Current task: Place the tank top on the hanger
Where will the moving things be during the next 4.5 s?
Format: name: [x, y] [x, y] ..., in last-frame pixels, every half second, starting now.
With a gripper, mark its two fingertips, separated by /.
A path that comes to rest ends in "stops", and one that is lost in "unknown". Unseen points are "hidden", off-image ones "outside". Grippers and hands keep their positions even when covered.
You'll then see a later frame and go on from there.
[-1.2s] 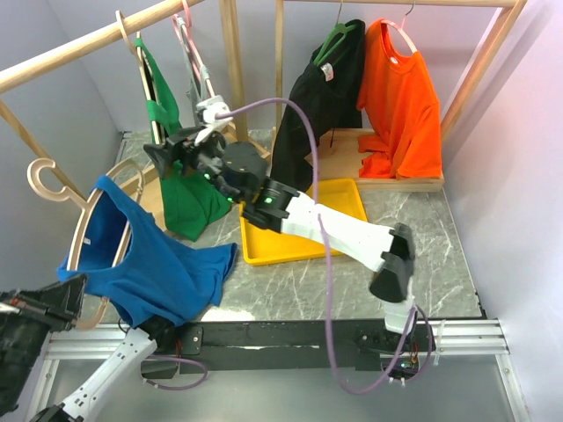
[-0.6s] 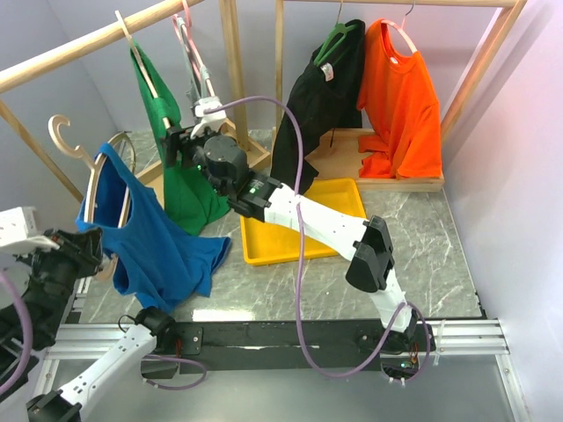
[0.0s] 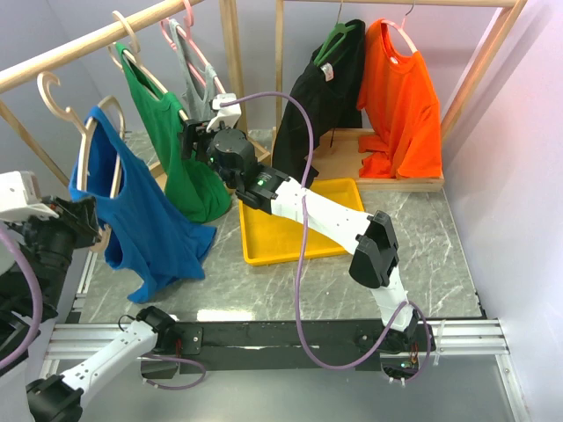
blue tank top: [141, 209] [131, 188] [138, 185] [140, 187] [143, 188] [141, 188] stops
beige hanger: [92, 156] [79, 128] [89, 116] [96, 116] [95, 118] [93, 120] [91, 122] stops
robot's left gripper: [86, 196]/[92, 195] [80, 167]/[86, 166] [92, 154]/[98, 153] [103, 149]/[109, 148] [102, 140]/[108, 139] [92, 143]/[97, 141] [89, 155]/[108, 149] [82, 148]/[127, 133] [125, 109]/[167, 100] [234, 184]/[267, 187]
robot's right gripper: [179, 134]/[206, 129] [185, 131]/[212, 128] [185, 133]/[211, 130] [185, 136]/[211, 133] [185, 139]/[211, 135] [183, 141]/[209, 136] [182, 142]/[209, 137] [187, 145]/[215, 139] [224, 167]/[251, 161] [297, 210]/[322, 207]

